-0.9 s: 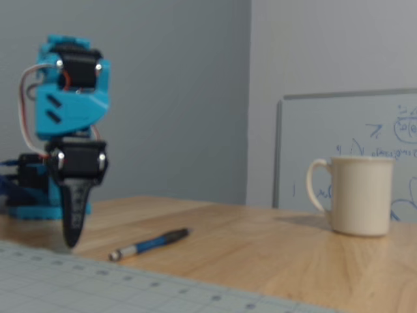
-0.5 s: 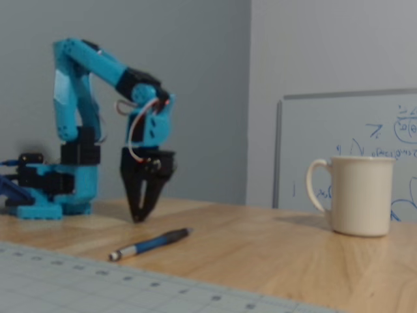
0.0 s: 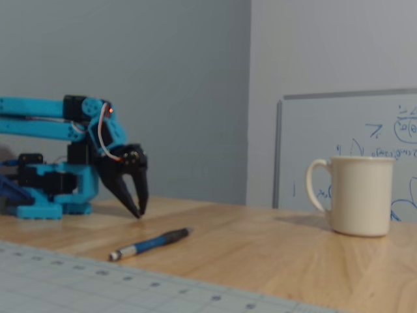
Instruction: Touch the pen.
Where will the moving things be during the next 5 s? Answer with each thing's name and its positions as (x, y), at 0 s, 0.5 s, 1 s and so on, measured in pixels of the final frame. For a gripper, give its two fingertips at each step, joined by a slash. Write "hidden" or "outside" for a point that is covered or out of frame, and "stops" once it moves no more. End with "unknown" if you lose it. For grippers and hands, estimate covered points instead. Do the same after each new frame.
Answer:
black robot gripper: (139, 218)/(142, 215) (157, 184)/(160, 180) (166, 188)/(170, 186) (160, 209)/(165, 208) (149, 224)/(153, 223) (199, 167)/(203, 164) (248, 205)/(253, 203) (238, 194)/(243, 192) (215, 176)/(220, 173) (179, 158)/(183, 156) (169, 163)/(174, 161)

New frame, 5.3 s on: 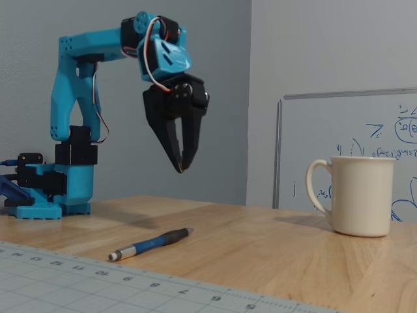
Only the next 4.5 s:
blue and black pen: (151, 244) (151, 244) (151, 244) (151, 244) (170, 242) (197, 240) stops
black robot gripper: (179, 173)/(184, 170) (182, 198)/(186, 195) (186, 218)/(191, 215) (182, 227)/(187, 225) (179, 231)/(185, 230) (179, 233)/(184, 231) (179, 233)/(183, 231) (176, 235)/(180, 234) (173, 237)/(177, 237) (173, 237)/(177, 237)

